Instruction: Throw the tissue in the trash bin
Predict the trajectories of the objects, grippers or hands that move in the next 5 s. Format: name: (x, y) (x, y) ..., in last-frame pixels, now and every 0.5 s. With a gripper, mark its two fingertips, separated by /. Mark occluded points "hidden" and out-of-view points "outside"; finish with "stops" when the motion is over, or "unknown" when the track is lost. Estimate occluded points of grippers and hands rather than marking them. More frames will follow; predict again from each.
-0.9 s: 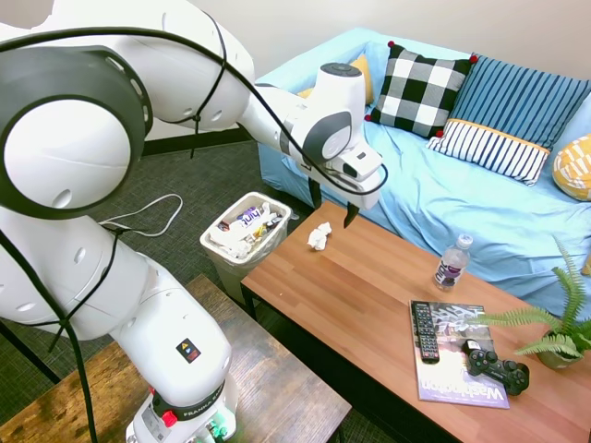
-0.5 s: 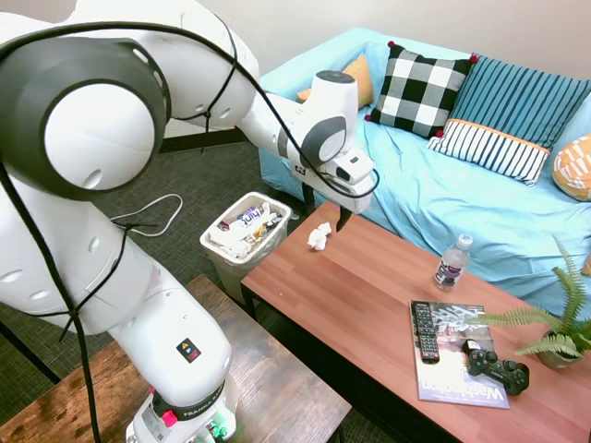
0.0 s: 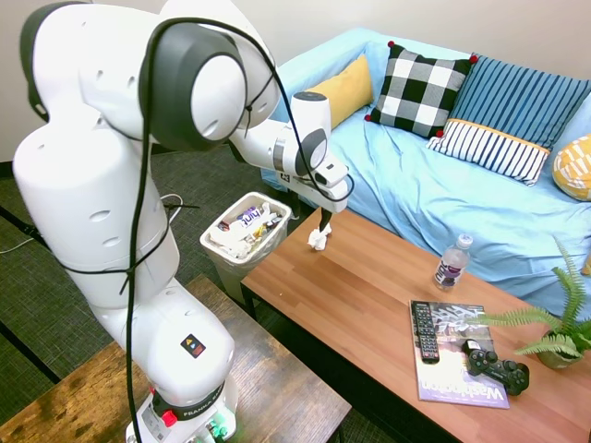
crumpled white tissue: (319, 236) (319, 236) (319, 236) (319, 236) (319, 236) (320, 236) (322, 232) (312, 217) (279, 194) (251, 192) (232, 213)
gripper: (323, 226)/(300, 212) (320, 231)/(299, 219) (326, 234)/(306, 225) (329, 237)/(310, 228) (330, 239)/(310, 230) (327, 239)/(313, 232) (326, 240)/(320, 236) (322, 223)/(322, 223) (274, 196)/(273, 196) (243, 195)/(243, 195) (243, 197)/(240, 196)

